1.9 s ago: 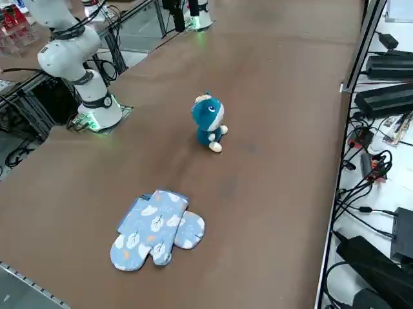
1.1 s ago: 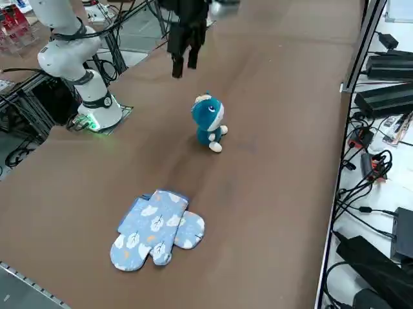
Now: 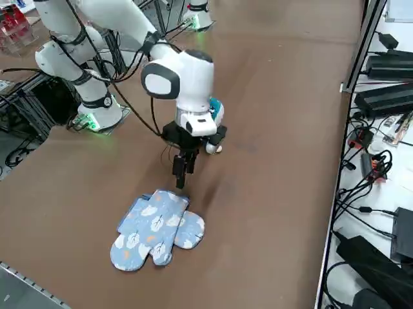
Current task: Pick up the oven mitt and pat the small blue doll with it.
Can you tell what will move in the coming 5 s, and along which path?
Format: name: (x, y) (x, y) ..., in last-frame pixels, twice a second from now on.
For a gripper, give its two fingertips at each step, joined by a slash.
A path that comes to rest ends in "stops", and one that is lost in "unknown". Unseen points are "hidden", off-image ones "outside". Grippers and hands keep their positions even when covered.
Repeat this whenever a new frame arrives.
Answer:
blue patterned oven mitt: (150, 230) (150, 230) (150, 230) (150, 231) (149, 232) (149, 232) (155, 232) (169, 207) (181, 178) (177, 157) (186, 144)
gripper: (179, 187)/(190, 173) (172, 198)/(183, 188) (168, 203)/(178, 194) (166, 207)/(175, 199) (161, 210)/(170, 203) (160, 213)/(166, 209) (167, 211)/(168, 210) (174, 196)/(175, 196) (175, 156)/(176, 155) (173, 138)/(173, 138) (186, 124)/(187, 123)

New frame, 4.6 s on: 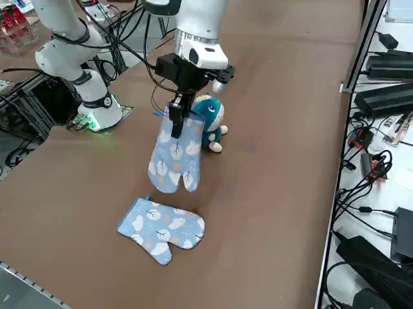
blue patterned oven mitt: (176, 152) (189, 141) (202, 130) (215, 120) (213, 118) (211, 117) (214, 119) (216, 121) (213, 120) (213, 122) (222, 131)
gripper: (176, 135)/(176, 134) (190, 120)/(191, 119) (204, 107)/(204, 106) (214, 104)/(214, 103) (205, 109)/(206, 109) (203, 107)/(204, 106) (214, 102)/(214, 101) (209, 114)/(210, 113) (202, 109)/(202, 108) (214, 106)/(214, 106) (215, 117)/(216, 117)

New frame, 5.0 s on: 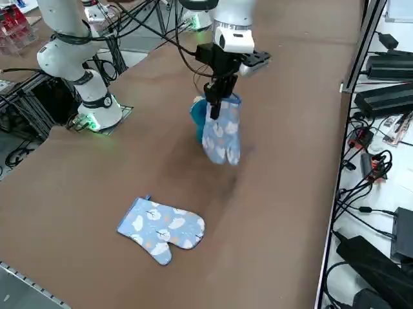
blue patterned oven mitt: (222, 131) (185, 173) (148, 215) (131, 236) (136, 235) (140, 234) (145, 232) (149, 230) (152, 228) (156, 227) (156, 227)
gripper: (215, 117)/(216, 117) (184, 146)/(185, 145) (140, 190)/(141, 190) (114, 225)/(115, 225) (126, 227)/(126, 227) (147, 217)/(147, 216) (157, 213)/(157, 212) (165, 206)/(165, 204) (173, 202)/(173, 192) (191, 177)/(192, 165) (201, 149)/(207, 135)

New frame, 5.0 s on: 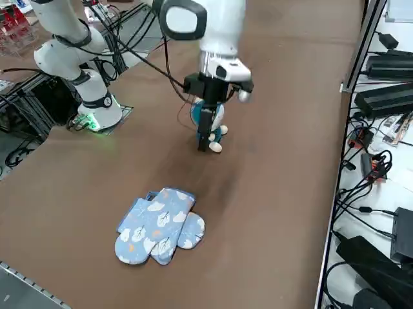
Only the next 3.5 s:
gripper: (201, 149)/(207, 135) (206, 118)/(216, 102) (215, 85)/(226, 67) (209, 61)/(220, 44) (200, 46)/(212, 29) (193, 39)/(206, 23) (193, 36)/(205, 21) (192, 35)/(204, 20)

